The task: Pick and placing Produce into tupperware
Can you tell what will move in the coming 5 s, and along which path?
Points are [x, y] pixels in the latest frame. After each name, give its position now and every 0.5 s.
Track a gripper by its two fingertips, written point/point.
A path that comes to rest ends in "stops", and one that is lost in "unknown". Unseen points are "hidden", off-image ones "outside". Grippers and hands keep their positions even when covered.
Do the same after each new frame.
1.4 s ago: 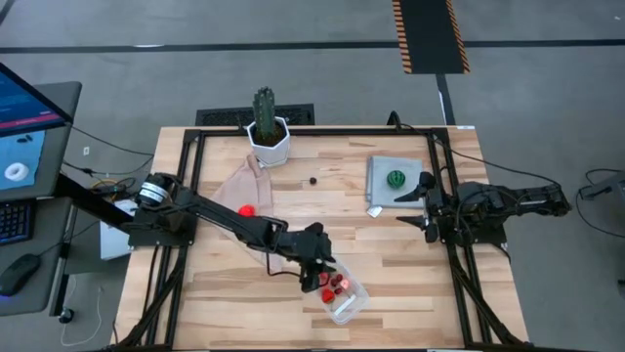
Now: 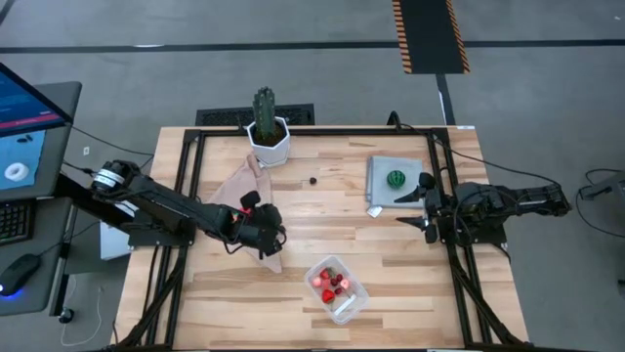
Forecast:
robot's left gripper: [277, 214]/[281, 220] [272, 215]/[279, 227] [273, 214]/[280, 228] [273, 213]/[280, 227] [274, 212]/[281, 225] [276, 218]/[283, 231] [278, 218]/[285, 231] [279, 220]/[285, 232] [281, 222]/[285, 230] [282, 225]/[285, 230] [293, 231]/[296, 236]

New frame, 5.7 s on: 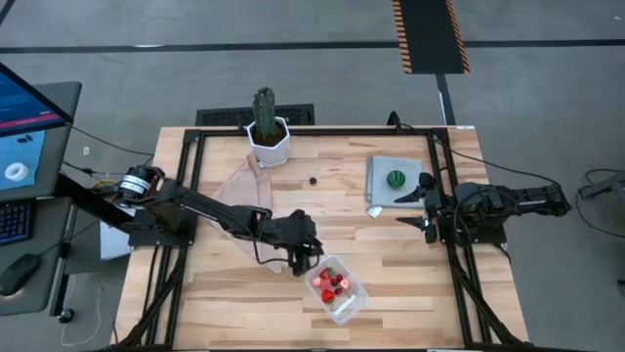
robot's left gripper: [321, 246]/[322, 253] [325, 269]/[325, 277] [328, 264]/[328, 273] [330, 264]/[330, 277] [305, 233]/[308, 247] [261, 223]/[268, 233] [245, 228]/[252, 237] stops

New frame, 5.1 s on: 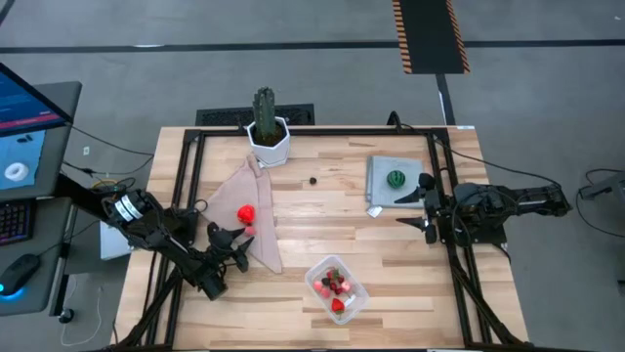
small pink fruit: [250, 231] [252, 231] [255, 233] [272, 244] [290, 256] [314, 272] [321, 275] stops
robot's left gripper: [246, 229]/[254, 237] [249, 229]/[255, 235] [254, 233]/[258, 237] [264, 242]/[268, 246] [288, 253]/[292, 259] [316, 273]/[317, 280] [320, 269]/[321, 276] [321, 270]/[322, 278] [326, 268]/[325, 283] [310, 275]/[309, 292] [283, 279]/[282, 297]
robot's right gripper: [396, 219]/[395, 202] [396, 220]/[395, 202] [396, 220]/[395, 202] [396, 220]/[395, 202] [396, 219]/[395, 202] [396, 220]/[395, 202] [396, 219]/[395, 202] [396, 220]/[395, 202] [396, 219]/[395, 202] [396, 218]/[395, 200] [400, 201]/[397, 188]

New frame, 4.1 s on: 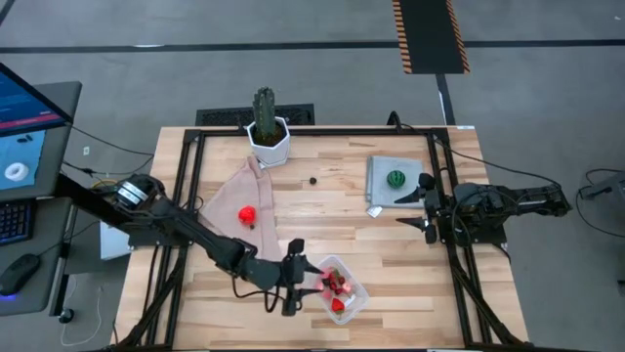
robot's left gripper: [324, 272]/[323, 288] [304, 280]/[302, 297] [278, 274]/[277, 292] [257, 256]/[254, 272] [252, 246]/[249, 262] [246, 244]/[242, 259] stops
robot's right gripper: [396, 220]/[395, 202] [395, 215]/[395, 198] [399, 196]/[398, 183] [387, 180]/[394, 171] [383, 169]/[398, 161] [390, 170]/[410, 163] [384, 173]/[404, 164] [383, 175]/[402, 166] [386, 177]/[406, 171] stops

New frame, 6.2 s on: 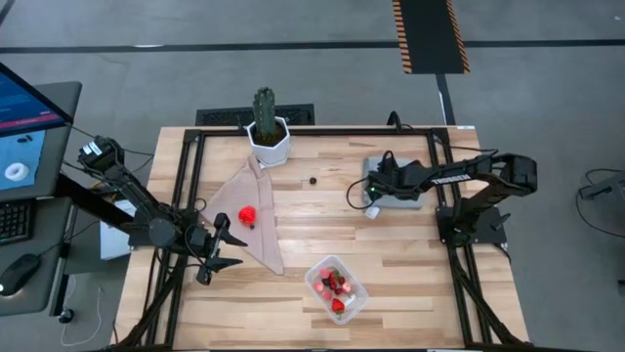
green toy watermelon: hidden hidden [355, 185] [338, 224] [339, 260] [333, 278] [333, 281] [333, 291] stops
robot's left gripper: [247, 246]/[243, 261] [247, 246]/[243, 260] [247, 246]/[243, 260] [248, 244]/[244, 259] [248, 243]/[244, 257] [247, 243]/[244, 257] [248, 243]/[244, 257] [248, 243]/[244, 257] [249, 241]/[246, 255] [248, 228]/[248, 242] [246, 219]/[248, 231]
robot's right gripper: [381, 180]/[397, 173] [375, 179]/[391, 171] [349, 192]/[364, 180] [334, 232]/[345, 215] [337, 275]/[342, 254] [330, 289]/[337, 269] [330, 291]/[338, 271] [330, 292]/[339, 268] [329, 287]/[338, 263] [363, 240]/[377, 218] [402, 221]/[417, 203]

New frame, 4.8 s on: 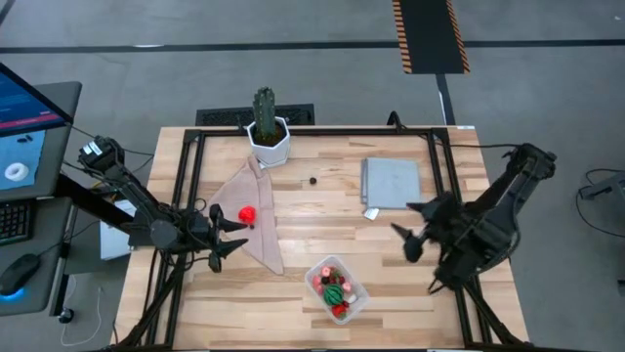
robot's left gripper: [248, 226]/[248, 239] [244, 212]/[248, 228] [244, 211]/[249, 235] [238, 201]/[250, 224] [244, 191]/[258, 214] [221, 181]/[241, 194] [231, 206]/[248, 217] [233, 202]/[252, 212] [237, 206]/[256, 218] stops
robot's right gripper: [391, 224]/[407, 204] [404, 220]/[419, 202] [416, 203]/[427, 188] [420, 213]/[430, 197] stops

